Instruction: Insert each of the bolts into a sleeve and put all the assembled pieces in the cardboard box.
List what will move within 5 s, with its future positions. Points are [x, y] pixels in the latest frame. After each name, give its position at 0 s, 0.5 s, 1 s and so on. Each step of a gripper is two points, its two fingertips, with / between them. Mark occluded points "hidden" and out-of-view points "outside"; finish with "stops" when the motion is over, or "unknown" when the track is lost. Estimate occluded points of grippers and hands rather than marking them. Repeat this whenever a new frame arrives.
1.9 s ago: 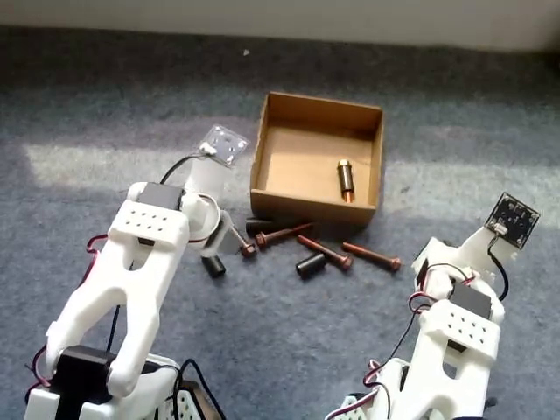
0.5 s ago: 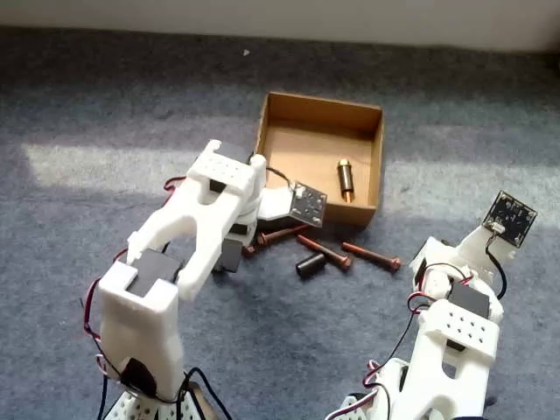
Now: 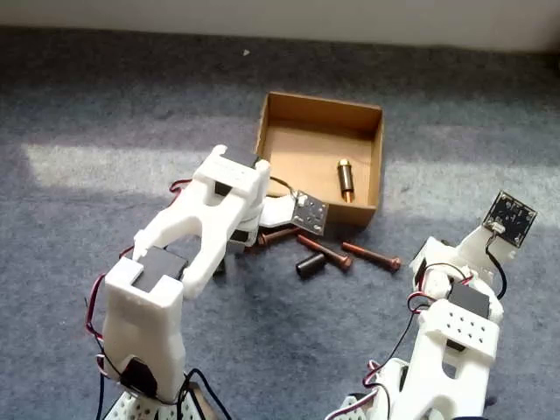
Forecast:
copper hex bolt: [236, 234] [235, 234] hidden hidden hidden hidden hidden [223, 255] [227, 223] [222, 201] [211, 184]
black sleeve: hidden hidden hidden hidden hidden hidden hidden [410, 243] [353, 240] [309, 234] [275, 228]
left gripper: [241, 226]/[231, 244] [239, 230]/[232, 240] [240, 224]/[238, 233] [241, 218]/[244, 227] [238, 216]/[247, 225] [223, 233]/[234, 241] [214, 250]/[226, 257] [215, 245]/[231, 250] [218, 212]/[237, 217] [212, 190]/[232, 191] [200, 173]/[220, 172]
right gripper: [430, 246]/[446, 244] [430, 246]/[446, 244] [430, 246]/[446, 244] [430, 246]/[446, 244] [430, 246]/[446, 244] [429, 246]/[445, 244] [423, 244]/[440, 242] [401, 242]/[419, 241] [343, 240]/[362, 238] [299, 237]/[318, 230] [264, 231]/[284, 221]

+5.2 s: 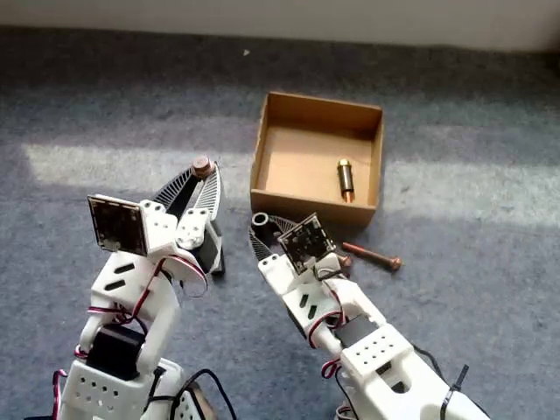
copper hex bolt: [207, 178] [214, 181] [221, 184] [228, 187] [238, 197] [249, 207] [243, 203] [233, 197] [239, 203] [249, 211] [259, 217]
black sleeve: [261, 226] [258, 226] [256, 226] [253, 226] [254, 228] hidden hidden [249, 230] hidden hidden hidden
left gripper: [195, 166]/[215, 165] [200, 168]/[221, 166] [204, 170]/[226, 167] [209, 172]/[232, 169] [221, 182]/[244, 181] [235, 193]/[257, 194] [227, 187]/[249, 188] [216, 181]/[238, 180] [224, 188]/[245, 188] [235, 198]/[256, 200] [246, 206]/[267, 210]
right gripper: [250, 229]/[270, 217] [247, 229]/[267, 216] [244, 228]/[264, 215] [242, 228]/[261, 213] [242, 229]/[263, 215] [243, 228]/[263, 214] [241, 229]/[259, 214] [238, 234]/[255, 216] [241, 230]/[258, 215] [246, 225]/[263, 212] [252, 221]/[271, 208]

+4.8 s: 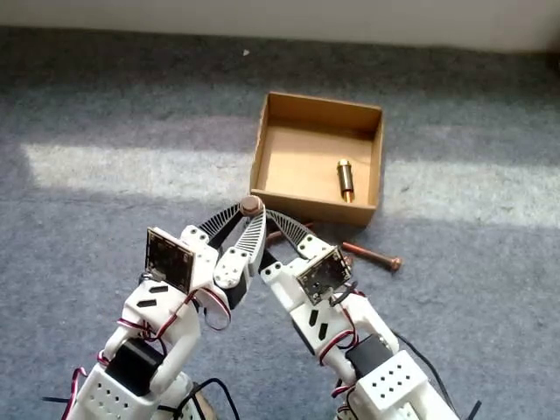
copper hex bolt: [255, 216] [266, 218] [280, 217] [292, 216] [299, 209] [314, 186] [329, 164] hidden hidden hidden [333, 173]
black sleeve: hidden hidden [280, 218] [292, 216] [299, 208] [314, 183] [328, 159] hidden hidden hidden hidden
assembled bolt and sleeve: [346, 180] [346, 180] [346, 180] [346, 180] [346, 180] hidden hidden hidden hidden hidden [361, 182]
left gripper: [242, 204]/[263, 207] [251, 208]/[273, 216] [234, 209]/[256, 218] [188, 210]/[203, 213] [171, 216]/[177, 216] [170, 217]/[176, 217] [170, 217]/[176, 217] [170, 217]/[176, 217] [168, 217]/[174, 217] [163, 218]/[169, 218] [158, 219]/[165, 219]
right gripper: [248, 222]/[266, 210] [258, 218]/[277, 206] [269, 214]/[291, 203] [279, 212]/[303, 203] [287, 205]/[310, 197] [303, 183]/[324, 176] [318, 161]/[339, 156] [325, 159]/[350, 154] [321, 178]/[351, 172] [313, 208]/[340, 200] [304, 238]/[329, 228]

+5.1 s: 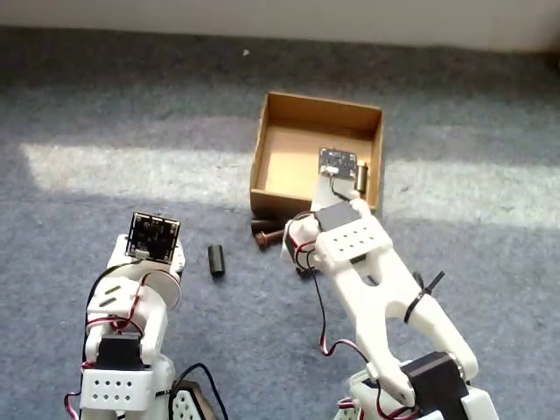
left gripper: [157, 219]/[164, 219] [157, 219]/[164, 219] [157, 219]/[164, 219] [157, 219]/[164, 219] [157, 219]/[164, 219] [157, 218]/[163, 218] [153, 213]/[159, 213] [165, 211]/[171, 211] [199, 218]/[206, 222] [246, 220]/[253, 229] [282, 229]/[287, 242]
right gripper: [303, 244]/[327, 234] [303, 254]/[324, 242] [303, 263]/[320, 250] [310, 263]/[325, 251] [347, 240]/[365, 239] [391, 246]/[409, 250] [409, 250]/[426, 255] [412, 255]/[428, 261] [424, 261]/[441, 266] [433, 262]/[450, 268] [446, 264]/[461, 273]

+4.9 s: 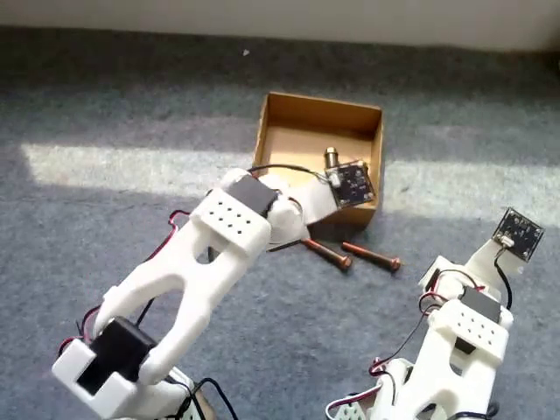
copper hex bolt: [326, 252] hidden hidden hidden hidden hidden hidden hidden [213, 192] [173, 181] [168, 173]
black sleeve: hidden hidden hidden hidden hidden hidden hidden hidden [395, 220] [336, 216] [295, 229]
left gripper: [276, 228]/[282, 240] [307, 233]/[307, 253] [326, 240]/[322, 261] [326, 241]/[320, 255] [322, 231]/[318, 243] [318, 220]/[316, 230] [281, 207]/[286, 216] [245, 194]/[256, 201] [208, 181]/[227, 186] [163, 175]/[183, 173] [156, 167]/[178, 162]
right gripper: [444, 263]/[459, 271] [454, 269]/[469, 278] [460, 272]/[475, 282] [459, 272]/[474, 282] [459, 272]/[474, 281] [459, 271]/[474, 281] [434, 255]/[451, 262] [408, 238]/[428, 244] [382, 221]/[405, 226] [323, 221]/[347, 216] [283, 235]/[305, 225]

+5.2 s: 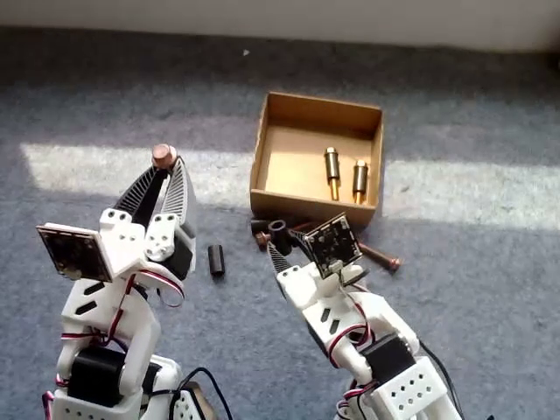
copper hex bolt: [170, 171] [184, 174] [220, 186] [236, 191] [238, 191] [242, 192] [253, 200] [263, 208] [284, 210] [319, 200] [326, 200]
black sleeve: [280, 236] [264, 249] [252, 229] [253, 223] [254, 223] [255, 223] [261, 220] [266, 217] [284, 211] [319, 201] [326, 201]
left gripper: [157, 164]/[179, 158] [172, 167]/[194, 162] [204, 178]/[228, 174] [219, 183]/[243, 180] [221, 181]/[245, 180] [226, 181]/[249, 180] [238, 191]/[259, 193] [251, 201]/[269, 206] [254, 206]/[267, 212] [242, 201]/[246, 205] [189, 206]/[193, 208]
right gripper: [269, 242]/[290, 231] [254, 255]/[274, 242] [241, 236]/[260, 222] [243, 229]/[261, 215] [243, 229]/[261, 214] [245, 228]/[262, 214] [251, 224]/[269, 211] [257, 220]/[277, 208] [274, 212]/[295, 202] [307, 198]/[330, 192] [314, 197]/[338, 192]

